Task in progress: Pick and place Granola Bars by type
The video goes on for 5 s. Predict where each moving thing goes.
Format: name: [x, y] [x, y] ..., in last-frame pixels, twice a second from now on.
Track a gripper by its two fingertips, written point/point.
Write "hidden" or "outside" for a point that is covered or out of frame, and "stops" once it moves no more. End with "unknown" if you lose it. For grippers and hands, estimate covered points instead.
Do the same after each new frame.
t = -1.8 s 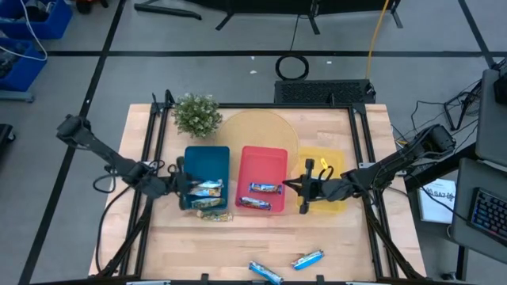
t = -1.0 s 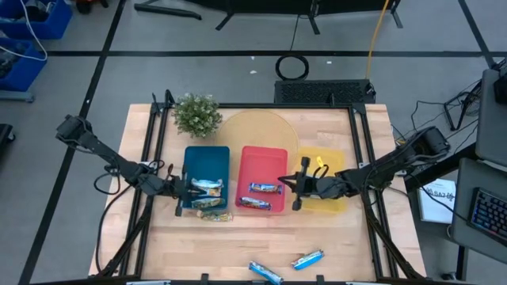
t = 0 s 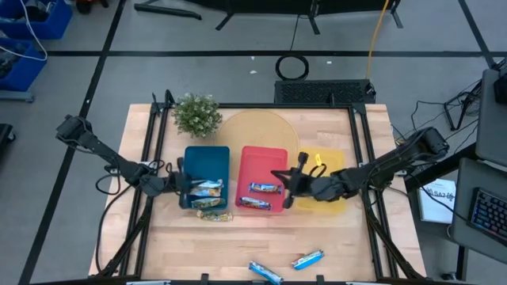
blue granola bar: [308, 260] [308, 260] [308, 260] [308, 260] hidden hidden hidden hidden hidden hidden [314, 184]
robot's right gripper: [271, 170]/[271, 170] [264, 190]/[264, 190] [248, 237]/[248, 237] [266, 279]/[266, 276] [292, 277]/[291, 265] [303, 264]/[301, 253] [296, 252]/[296, 249] [299, 219]/[298, 217] [308, 189]/[309, 187] [303, 192]/[307, 183] [279, 252]/[278, 245]

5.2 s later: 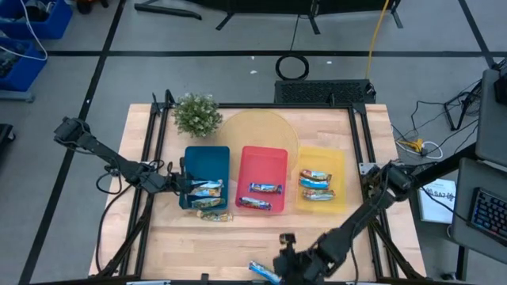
blue granola bar: [266, 272] [266, 272] [271, 261] [277, 248] [282, 238] [286, 240] [289, 243] hidden hidden [279, 244] [266, 190]
robot's right gripper: [276, 273]/[275, 265] outside outside [269, 275]/[269, 275] [285, 254]/[285, 254] [292, 250]/[293, 248] [290, 243]/[296, 233] [289, 244]/[294, 234] [293, 244]/[293, 237] [277, 250]/[276, 248] [259, 190]/[259, 188]

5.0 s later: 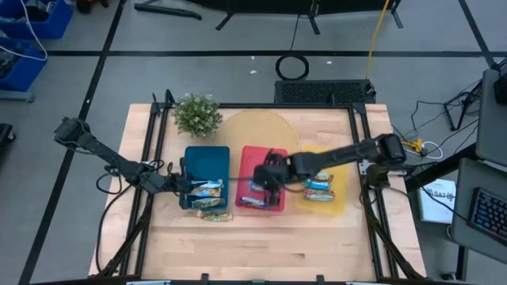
green and tan granola bar: [215, 215] [215, 215] [215, 215] [215, 215] [215, 215] [215, 215] [215, 215] [217, 221] [217, 221] hidden [209, 192]
robot's left gripper: [209, 181]/[209, 183] [209, 180]/[209, 182] [210, 179]/[210, 187] [213, 192]/[211, 206] [231, 206]/[230, 220] [223, 214]/[221, 227] [219, 216]/[217, 228] [224, 227]/[221, 240] [216, 213]/[214, 225] [213, 218]/[212, 228] [204, 214]/[204, 217]
robot's right gripper: [260, 187]/[261, 185] [262, 183]/[262, 180] [259, 185]/[259, 175] [275, 195]/[274, 194] [296, 207]/[296, 207] [302, 192]/[302, 192] stops

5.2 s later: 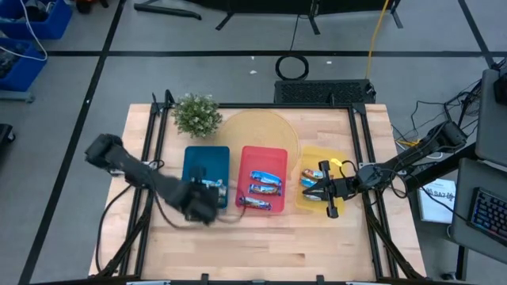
robot's left gripper: [201, 191]/[201, 192] [195, 191]/[195, 192] [198, 191]/[198, 195] [195, 194]/[194, 199] [195, 198]/[195, 198] [190, 188]/[190, 188] [194, 182]/[194, 182] [199, 177]/[199, 177] [201, 178]/[201, 178] [200, 183]/[200, 183] [200, 183]/[200, 183]
robot's right gripper: [303, 192]/[303, 192] [301, 187]/[301, 187] [300, 184]/[300, 184] [299, 186]/[299, 186] [296, 172]/[296, 172] [304, 165]/[304, 165] [318, 165]/[318, 165] [315, 163]/[315, 163] stops

